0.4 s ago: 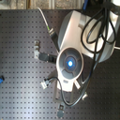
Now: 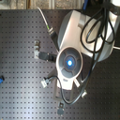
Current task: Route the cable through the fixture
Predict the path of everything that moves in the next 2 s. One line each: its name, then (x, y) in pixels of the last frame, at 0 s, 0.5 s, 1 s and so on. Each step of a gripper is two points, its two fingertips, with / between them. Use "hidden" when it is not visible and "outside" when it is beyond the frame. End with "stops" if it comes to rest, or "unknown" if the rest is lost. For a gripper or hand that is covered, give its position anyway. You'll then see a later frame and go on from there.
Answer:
white cable: (67, 61) (68, 60) (66, 55) (65, 53) (63, 50)
robot's right gripper: (66, 62)/(66, 61) (66, 60)/(66, 59) (65, 56)/(65, 55) (62, 52)/(62, 51) (62, 52)/(63, 51)

